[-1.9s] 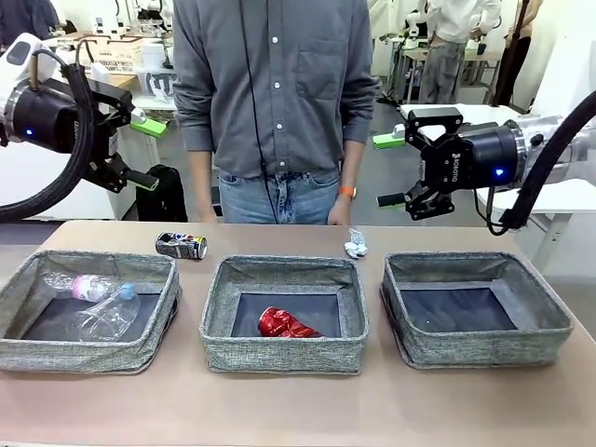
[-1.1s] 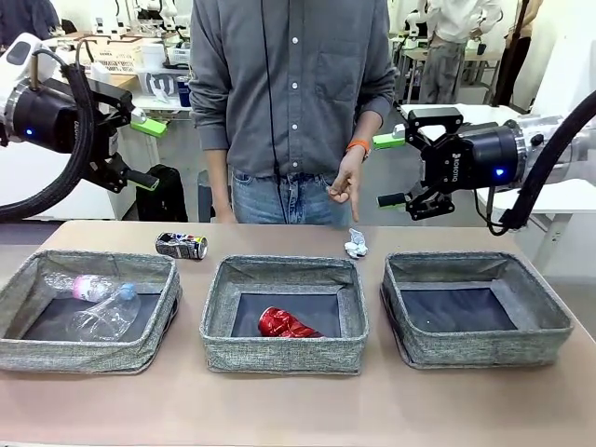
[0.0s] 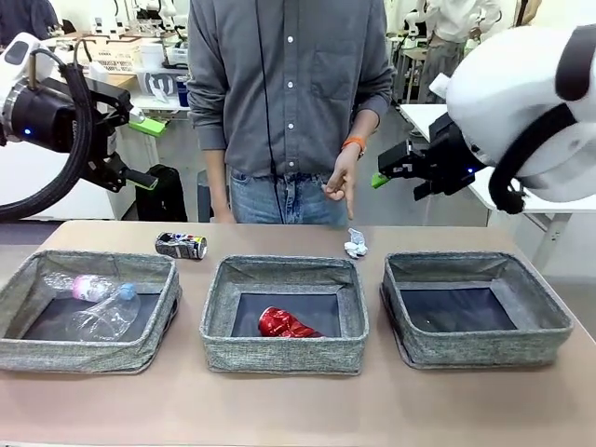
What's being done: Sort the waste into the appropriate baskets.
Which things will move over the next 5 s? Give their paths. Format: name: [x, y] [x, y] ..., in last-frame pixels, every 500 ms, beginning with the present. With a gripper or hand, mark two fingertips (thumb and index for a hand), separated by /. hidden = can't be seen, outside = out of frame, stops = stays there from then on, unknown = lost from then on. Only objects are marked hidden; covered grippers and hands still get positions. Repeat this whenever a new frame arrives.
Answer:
crumpled white paper: [356, 245] [356, 245] [356, 245] [356, 245] [356, 245] [356, 245] [356, 245] [356, 245] [357, 246] [360, 247] [375, 239]
robot's right gripper: [415, 197]/[377, 182] [450, 223]/[405, 217] [408, 215]/[368, 214] [397, 218]/[359, 217] [384, 221]/[349, 221] [373, 234]/[341, 236] [368, 240]/[337, 241] [353, 244]/[350, 244] [359, 244]/[349, 245] [358, 243]/[356, 243] [375, 237]/[372, 237]

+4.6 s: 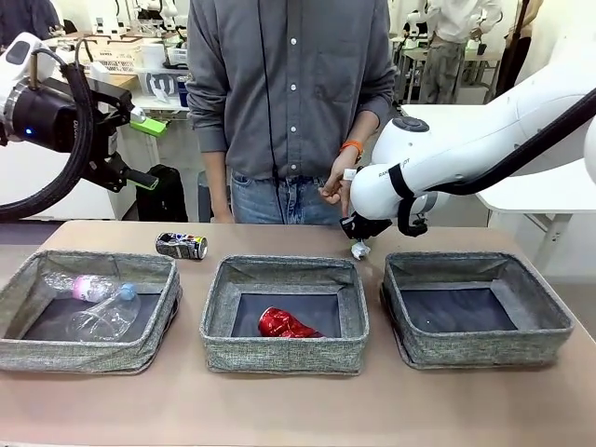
crumpled white paper: [360, 247] [382, 233] [405, 210] [400, 217] [362, 161] [310, 115] [268, 79] [272, 60] stops
hand on the left: [233, 234]/[227, 247] [232, 234]/[226, 247] [224, 234]/[218, 247] [209, 235]/[203, 248] [207, 235]/[201, 248] [219, 235]/[214, 248] [232, 235]/[227, 248] stops
hand on the right: [321, 193]/[345, 222] [323, 197]/[338, 221] [328, 218]/[327, 224] [328, 232]/[333, 245] [327, 234]/[332, 247] [333, 235]/[337, 248] [340, 236]/[343, 249] [343, 238]/[347, 251] [352, 237]/[356, 250] [386, 231]/[397, 241] [413, 225]/[430, 234]
robot's right gripper: [360, 243]/[357, 243] [384, 229]/[380, 229] [400, 214]/[396, 214] [402, 214]/[398, 214] [373, 174]/[368, 175] [312, 114]/[306, 113] [277, 88]/[271, 87] [283, 70]/[276, 69] stops

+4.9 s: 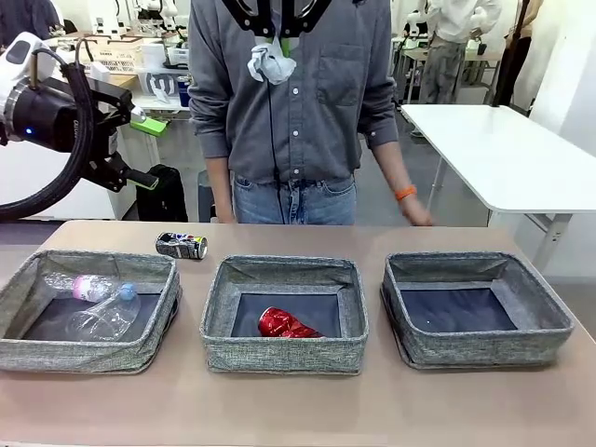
crumpled white paper: [271, 61] [271, 61] [271, 61] [300, 91] [372, 169] [443, 246] [465, 281] [453, 289] [428, 305] [423, 309] [423, 309]
hand on the left: [237, 236]/[231, 249] [237, 236]/[231, 249] [237, 236]/[231, 249] [237, 236]/[231, 249] [237, 236]/[231, 249] [237, 236]/[231, 249] [236, 235]/[231, 248] [236, 235]/[230, 248] [234, 235]/[229, 248] [231, 235]/[225, 248] [218, 235]/[213, 248]
hand on the right: [414, 226]/[430, 234] [409, 222]/[431, 235] [404, 217]/[431, 236] [401, 215]/[431, 237] [400, 216]/[430, 238] [400, 217]/[430, 239] [399, 217]/[428, 240] [398, 217]/[427, 240] [396, 216]/[424, 238] [367, 207]/[372, 216] [343, 227]/[347, 239]
robot's right gripper: [282, 70]/[275, 70] [282, 70]/[275, 70] [282, 70]/[275, 70] [283, 71]/[276, 70] [358, 103]/[352, 104] [459, 230]/[454, 230] [472, 285]/[467, 284] [476, 281]/[443, 273] [484, 277]/[433, 264] [481, 274]/[428, 259] [399, 217]/[357, 180]

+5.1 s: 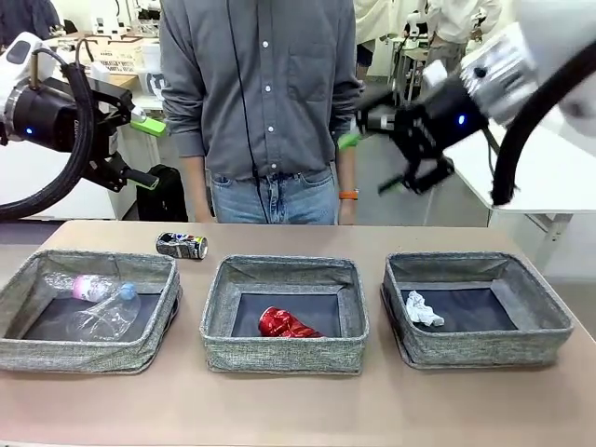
hand on the left: [215, 235]/[210, 248] [213, 235]/[208, 248] [228, 228]/[223, 239] [244, 222]/[239, 231] [259, 216]/[255, 223] [235, 195]/[205, 211] [226, 204]/[196, 227] [227, 205]/[196, 228] [229, 205]/[197, 228] [230, 206]/[200, 229] [232, 206]/[203, 229]
hand on the right: [339, 233]/[344, 246] [329, 235]/[333, 248] [337, 236]/[341, 249] [345, 237]/[348, 250] stops
robot's left gripper: [163, 134]/[157, 181] [163, 134]/[157, 181] [163, 134]/[157, 181] [163, 134]/[157, 181] [163, 134]/[157, 181] [163, 134]/[157, 181] [162, 134]/[155, 176] [170, 196]/[150, 189] [163, 203]/[151, 173] [159, 217]/[161, 186] [158, 221]/[181, 196]
robot's right gripper: [381, 195]/[344, 151] [345, 178]/[341, 109] stops

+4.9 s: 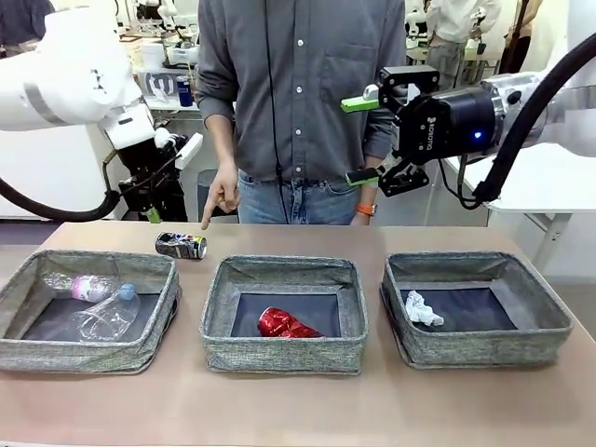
black printed drink can: [182, 246] [182, 246] [182, 246] [182, 246] [182, 246] [182, 246] [182, 247] [181, 247] [151, 207] [127, 183] [131, 184]
hand on the left: [232, 206]/[203, 229] [233, 206]/[205, 230] [234, 206]/[206, 231] [234, 205]/[207, 231] [234, 205]/[209, 230] [234, 205]/[209, 229] [234, 205]/[209, 229] [234, 204]/[210, 227] [237, 209]/[241, 225] [216, 231]/[210, 244] [207, 233]/[201, 246]
hand on the right: [349, 238]/[352, 251] [349, 238]/[352, 251] [350, 238]/[353, 251] [350, 238]/[352, 251] [350, 238]/[352, 251] [349, 238]/[351, 251] [348, 237]/[350, 250] [346, 237]/[348, 250] [336, 236]/[339, 249] [318, 233]/[321, 246] [315, 232]/[319, 245]
robot's left gripper: [158, 221]/[182, 196] [161, 222]/[181, 197] [165, 241]/[182, 220] [183, 252]/[197, 232] [178, 255]/[192, 237] [184, 253]/[185, 252] [181, 257]/[187, 248] [179, 257]/[185, 250] [152, 218]/[156, 211] [131, 199]/[135, 192] [131, 201]/[135, 194]

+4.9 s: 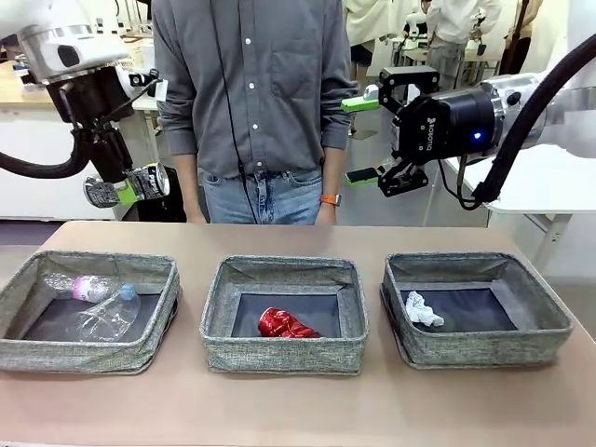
black printed drink can: [127, 185] [148, 179] [156, 177] [158, 178] [219, 161] [299, 130] [296, 94] [294, 57] [327, 49] [357, 43] [328, 86]
hand on the left: [207, 233]/[201, 246] [206, 233]/[200, 247] [216, 234]/[211, 247] [227, 234]/[221, 247] [231, 234]/[225, 247] stops
hand on the right: [315, 232]/[319, 245] [316, 234]/[320, 247] [326, 236]/[330, 249] [336, 237]/[340, 250] [339, 237]/[343, 250] stops
robot's left gripper: [132, 201]/[136, 195] [151, 197]/[153, 192] [151, 197]/[153, 192] [164, 193]/[162, 190] [239, 174]/[227, 175] [320, 153]/[292, 152] [311, 117]/[282, 119] [321, 75]/[289, 81] [359, 62]/[325, 76] [384, 54]/[351, 72] [337, 115]/[303, 124]
robot's right gripper: [347, 175]/[343, 106] [396, 190]/[388, 125] [483, 202]/[481, 138] [475, 209]/[471, 146] stops

